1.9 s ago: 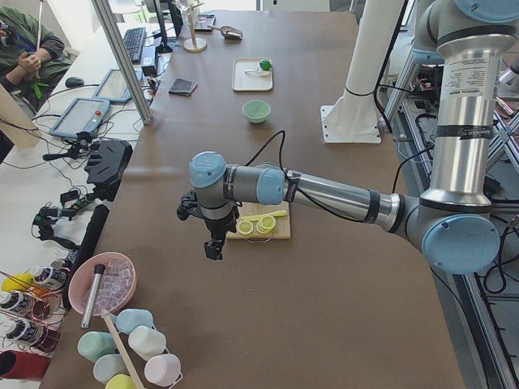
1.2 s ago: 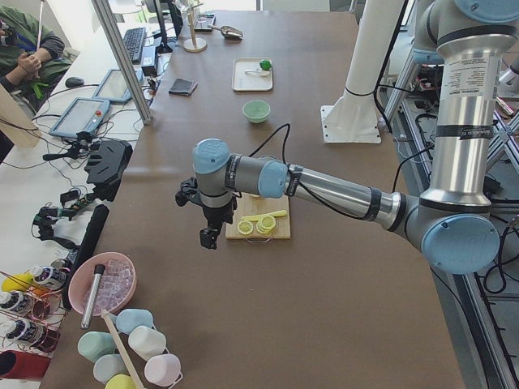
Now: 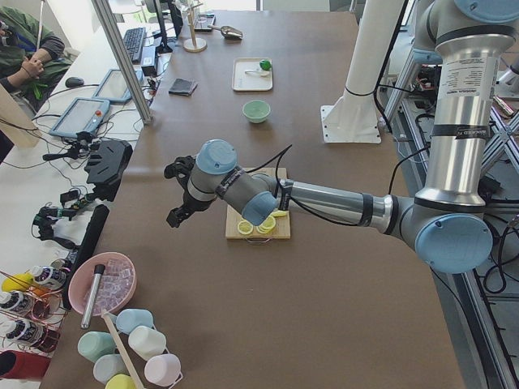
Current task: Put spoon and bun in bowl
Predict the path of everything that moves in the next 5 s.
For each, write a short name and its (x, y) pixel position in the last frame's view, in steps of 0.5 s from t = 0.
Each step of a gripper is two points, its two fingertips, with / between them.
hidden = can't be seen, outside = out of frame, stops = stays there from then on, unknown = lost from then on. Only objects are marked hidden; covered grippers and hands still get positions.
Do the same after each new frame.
white spoon: (259, 72) (259, 72) (259, 72) (259, 72) (259, 72) (259, 72) (259, 72) (257, 73) (256, 79) (255, 92) (253, 102)
robot's left gripper: (176, 224)/(200, 210) (179, 218)/(200, 203) (182, 217)/(203, 202) (182, 218)/(204, 203) (183, 219)/(204, 203) (184, 219)/(205, 204) (184, 220)/(206, 205) stops
robot's right gripper: outside (263, 7)/(264, 0) (257, 30)/(260, 23) (251, 54)/(254, 46) (251, 66)/(253, 61) (252, 75)/(254, 71) (254, 78)/(256, 75) (254, 78)/(255, 76) (249, 83)/(250, 82) (247, 95)/(249, 94) (248, 105)/(251, 103)

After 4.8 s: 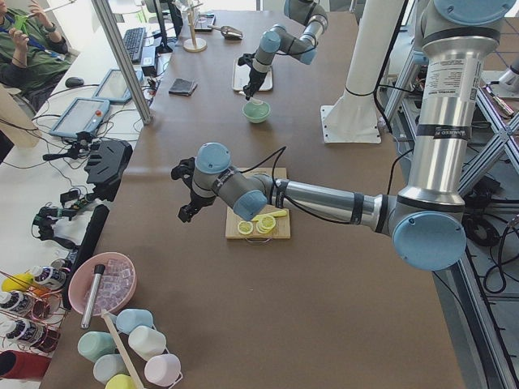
white round bun: hidden hidden hidden hidden hidden (255, 188) (255, 185) (255, 182) (251, 161) (251, 139) (256, 125)
robot's left gripper: (188, 220)/(209, 204) (188, 219)/(209, 204) (192, 213)/(211, 197) (220, 188)/(233, 170) (236, 184)/(248, 168) (245, 191)/(256, 177) (250, 196)/(261, 183) (254, 192)/(257, 188) (251, 168)/(253, 166) (254, 133)/(256, 130) (261, 113)/(263, 109)
robot's right gripper: (247, 102)/(250, 101) (245, 106)/(254, 101) (239, 95)/(249, 88) (240, 69)/(246, 61) (244, 39)/(245, 31) (252, 19)/(251, 11) (254, 17)/(253, 9) (255, 17)/(253, 9) (255, 17)/(254, 9) (261, 16)/(260, 9) (262, 16)/(261, 8)

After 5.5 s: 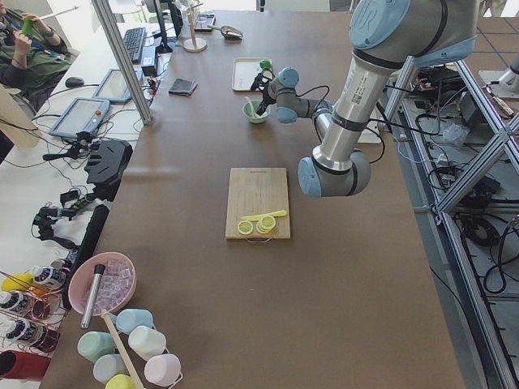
robot's left gripper: (257, 113)/(263, 102) (257, 110)/(264, 95) (242, 126)/(251, 113) (211, 155)/(224, 141) (187, 209)/(207, 192) (208, 273)/(227, 247) (217, 292)/(232, 264) (213, 287)/(229, 259) (211, 285)/(228, 258) stops
robot's right gripper: (262, 16)/(262, 8) (263, 15)/(263, 8) (271, 14)/(270, 7) (274, 11)/(273, 4) stops

